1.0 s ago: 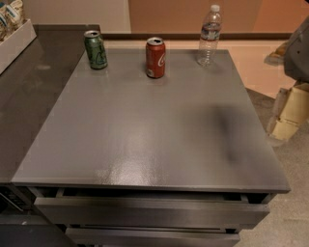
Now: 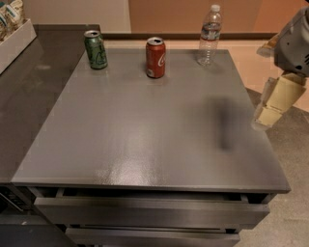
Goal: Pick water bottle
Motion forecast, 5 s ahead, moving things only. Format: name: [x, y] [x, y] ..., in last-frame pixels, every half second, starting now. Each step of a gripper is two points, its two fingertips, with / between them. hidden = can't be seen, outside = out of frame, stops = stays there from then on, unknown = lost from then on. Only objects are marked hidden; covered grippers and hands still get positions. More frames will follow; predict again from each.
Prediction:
robot gripper: [257, 127]/[259, 52] [237, 107]/[249, 44] [225, 92]/[244, 37] [216, 79]/[238, 32] [209, 65]/[230, 28] [204, 54]/[223, 25] [203, 50]/[218, 25] [201, 46]/[213, 25] [200, 44]/[210, 25] [198, 43]/[207, 25] [195, 42]/[204, 25]

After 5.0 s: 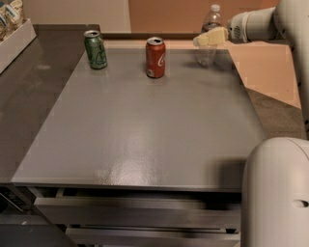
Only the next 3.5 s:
clear plastic water bottle: [210, 37] [210, 36] [211, 36] [214, 31] [217, 26] [221, 23] [225, 21] [227, 24]
robot gripper: [195, 42]/[204, 25] [197, 39]/[204, 26] [202, 35]/[205, 29] [205, 30]/[208, 24] [208, 25]/[211, 18] [211, 21]/[214, 14] [215, 21]/[218, 13] [215, 24]/[218, 16]

